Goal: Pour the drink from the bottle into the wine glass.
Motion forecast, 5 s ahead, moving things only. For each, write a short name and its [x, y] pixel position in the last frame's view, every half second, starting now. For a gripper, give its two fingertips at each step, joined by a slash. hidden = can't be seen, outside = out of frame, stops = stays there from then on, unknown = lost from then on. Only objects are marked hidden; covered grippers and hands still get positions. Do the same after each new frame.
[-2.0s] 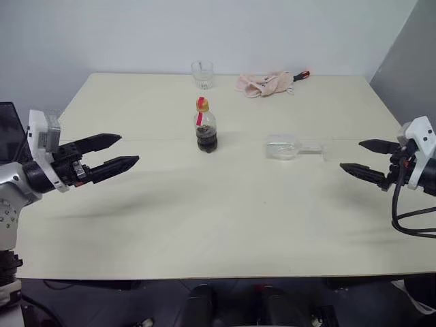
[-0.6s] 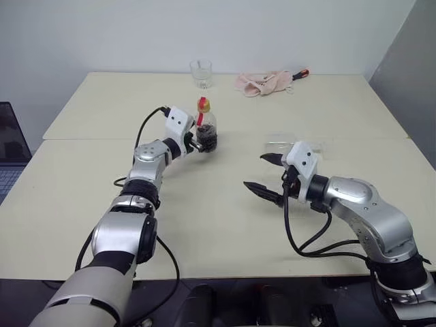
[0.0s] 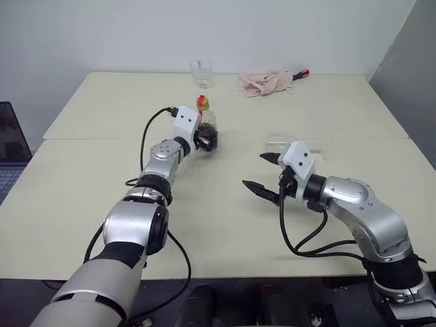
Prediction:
plastic drink bottle: [206, 126] [204, 125] [211, 137] [225, 179] [234, 186] [236, 185] [238, 184] [239, 183] [243, 185] [247, 179] [252, 174]
yellow bottle cap with red tape: [202, 102] [200, 101] [210, 113] [227, 156] [238, 163] [240, 162] [242, 161] [243, 160] [245, 161] [247, 156] [255, 157]
left gripper: [202, 127]/[217, 133] [197, 125]/[214, 129] [208, 140]/[222, 146] [235, 176]/[240, 189] [244, 182]/[249, 196] [246, 180]/[251, 194] [247, 179]/[252, 193] [248, 178]/[253, 192] [254, 181]/[260, 195] [258, 175]/[264, 189] [260, 169]/[267, 181]
right gripper: [260, 155]/[242, 181] [258, 156]/[241, 183] [269, 140]/[249, 166] [265, 137]/[248, 167] [247, 143]/[230, 172] [241, 148]/[228, 167] [240, 148]/[229, 166] [238, 151]/[231, 163] [234, 155]/[237, 170] [237, 147]/[239, 165] [253, 112]/[238, 144]

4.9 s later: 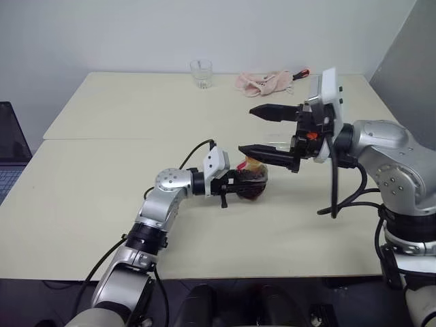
plastic drink bottle: [251, 177] [255, 163] [260, 161] [259, 161] [258, 161] [250, 162] [246, 166] [249, 175] [252, 184] [253, 182] [252, 179]
yellow bottle cap with red tape: [253, 160] [263, 143] [266, 142] [266, 142] [266, 142] [255, 140] [247, 142] [249, 151] [251, 160] stops
left gripper: [260, 171]/[266, 184] [262, 159]/[268, 171] [266, 158]/[272, 171] [265, 158]/[271, 171] [263, 158]/[269, 171] [254, 157]/[262, 170] [252, 161]/[260, 174] [257, 170]/[263, 183] [262, 178]/[267, 192] [262, 177]/[268, 191] [261, 174]/[266, 188]
right gripper: [249, 111]/[238, 148] [272, 114]/[239, 131] [278, 132]/[251, 141] [276, 134]/[254, 140] [274, 136]/[257, 140] [259, 134]/[245, 142] [243, 135]/[235, 149] [232, 144]/[230, 160] [221, 152]/[225, 172] [235, 137]/[229, 162] [254, 123]/[232, 146]

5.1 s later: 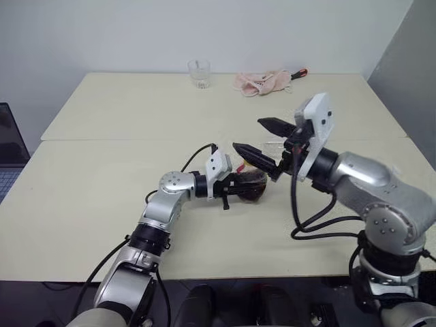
yellow bottle cap with red tape: [251, 158] [253, 155] [253, 155] [258, 156] [257, 156] [258, 155] [258, 154] [258, 154] [258, 154] [260, 153] [262, 152]
right gripper: [258, 120]/[232, 143] [262, 136]/[234, 150] [260, 132]/[232, 146] [279, 142]/[254, 160] [279, 144]/[256, 163] [263, 134]/[237, 148] [265, 138]/[239, 150] [267, 141]/[242, 152] [265, 144]/[244, 154] [265, 144]/[247, 155] [264, 145]/[250, 156]

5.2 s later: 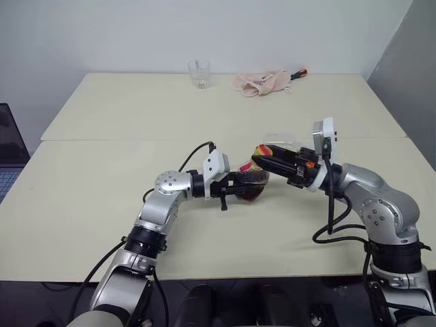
plastic drink bottle: [253, 176] [251, 177] [251, 178] [236, 169] [190, 150] [150, 140] [142, 142] stops
yellow bottle cap with red tape: [263, 152] [294, 143] [344, 167] [350, 190] [347, 188] [347, 188] [347, 188] hidden [347, 188] stops
clear wine glass: [295, 148] [295, 148] [295, 148] [293, 147] [290, 146] [290, 146] [290, 146] [290, 146] [290, 146] [290, 146] [285, 143]
left gripper: [259, 172]/[264, 186] [257, 173]/[263, 186] [257, 174]/[263, 188] [241, 164]/[248, 177] [187, 144]/[202, 153] [140, 137]/[160, 140] [130, 145]/[155, 149] [125, 165]/[156, 171] [147, 188]/[173, 199] [190, 180]/[210, 199] [214, 174]/[231, 198]
right gripper: [264, 145]/[251, 157] [297, 139]/[283, 145] [349, 163]/[331, 163] [338, 169]/[316, 177] [280, 157]/[261, 177] [238, 166]/[223, 191] [238, 164]/[223, 189] [256, 151]/[243, 176] [286, 133]/[276, 156] [293, 138]/[288, 156] [294, 140]/[292, 152]

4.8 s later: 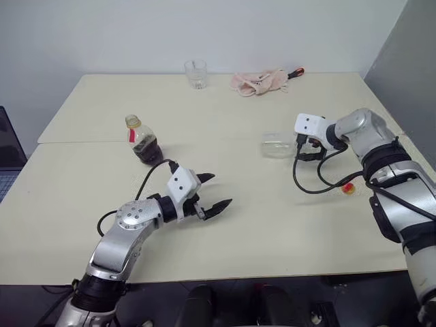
plastic drink bottle: [144, 141] [144, 141] [144, 141] [145, 141] [148, 142] [148, 142] [148, 142] [148, 142] [148, 140] [148, 140] [153, 139]
clear wine glass: [290, 146] [278, 138] [230, 131] [221, 141] [237, 148] stops
left gripper: [215, 175]/[232, 200] [212, 173]/[230, 197] [199, 169]/[218, 191] [187, 167]/[207, 186] [184, 166]/[204, 185] [144, 181]/[170, 189] [117, 168]/[147, 174] [123, 154]/[151, 162] [133, 145]/[162, 155] [144, 137]/[173, 146] [146, 135]/[168, 139]
right gripper: [298, 141]/[296, 157] [289, 138]/[287, 145] [243, 141]/[239, 146] [229, 154]/[223, 157] [238, 159]/[232, 163] [251, 167]/[235, 185] [279, 121]/[266, 147] [257, 116]/[245, 144] [252, 113]/[241, 143] [254, 111]/[242, 142] [260, 113]/[247, 144]

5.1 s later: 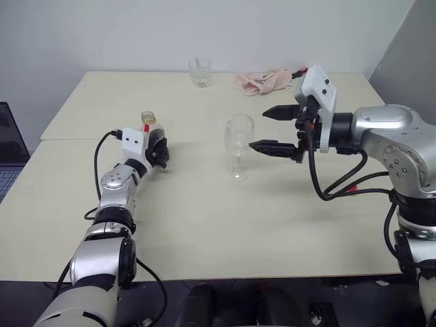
plastic drink bottle: [155, 139] [177, 107] [201, 94] [209, 100] [213, 101] [213, 97] [211, 95] [208, 93] [208, 89] [206, 84] [200, 84]
left gripper: [146, 135]/[166, 138] [168, 105]/[186, 113] [191, 87]/[202, 99] [199, 87]/[207, 98] [206, 84]/[211, 95] [205, 80]/[211, 91] [204, 78]/[210, 89] [202, 78]/[208, 88] [199, 77]/[207, 88] [195, 75]/[206, 89] [189, 81]/[204, 93]
right gripper: [262, 114]/[249, 144] [281, 139]/[266, 168] [290, 154]/[270, 181] [289, 157]/[267, 182] [287, 163]/[266, 188] [287, 163]/[266, 189] [287, 163]/[266, 188] [287, 162]/[266, 187] [286, 160]/[265, 186] [287, 158]/[265, 184] [287, 155]/[265, 181]

